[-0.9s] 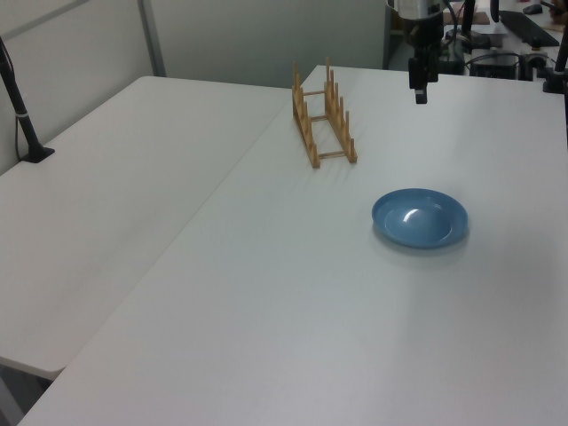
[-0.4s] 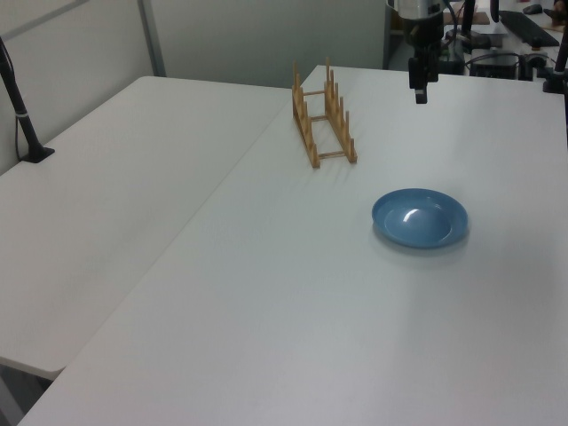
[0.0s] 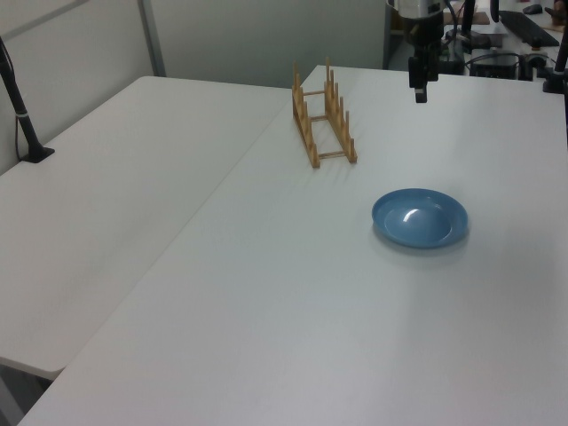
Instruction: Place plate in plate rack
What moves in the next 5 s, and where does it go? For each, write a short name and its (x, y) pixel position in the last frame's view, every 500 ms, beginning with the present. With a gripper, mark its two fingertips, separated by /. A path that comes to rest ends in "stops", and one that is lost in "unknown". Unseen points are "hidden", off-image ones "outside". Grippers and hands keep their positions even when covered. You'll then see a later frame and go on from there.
blue plate: (420, 218) (420, 218) (420, 218) (420, 218) (420, 218) (415, 218) (398, 203) (374, 175) (341, 125) (330, 69) (333, 38)
gripper: (432, 81)/(422, 102) (426, 89)/(415, 108) (410, 142)/(407, 158) (408, 178)/(412, 189) (405, 190)/(408, 198) (404, 195)/(405, 199) (393, 189)/(394, 190) (372, 145)/(372, 146) (345, 90)/(345, 91) (347, 37)/(346, 39) (362, 8)/(360, 9)

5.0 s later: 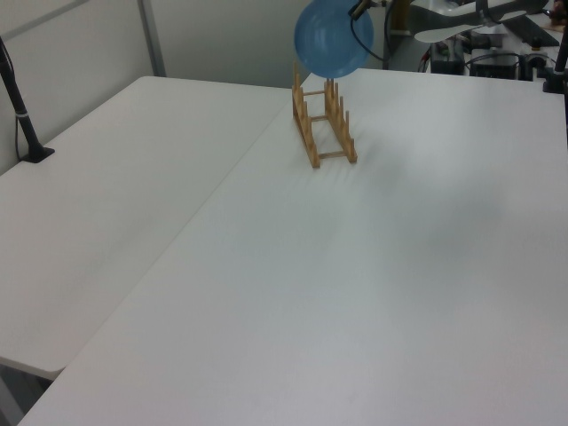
blue plate: (334, 36) (331, 28) (327, 41) (327, 42) (329, 48) (328, 61) (334, 70) stops
gripper: (362, 6)/(361, 8) outside (351, 17)/(350, 19) (352, 11)/(351, 13) (353, 15)/(352, 17) (350, 29)/(349, 31) (350, 35)/(346, 42) (348, 35)/(341, 46) (341, 27)/(332, 39) (337, 31)/(310, 47) (383, 87)/(358, 102)

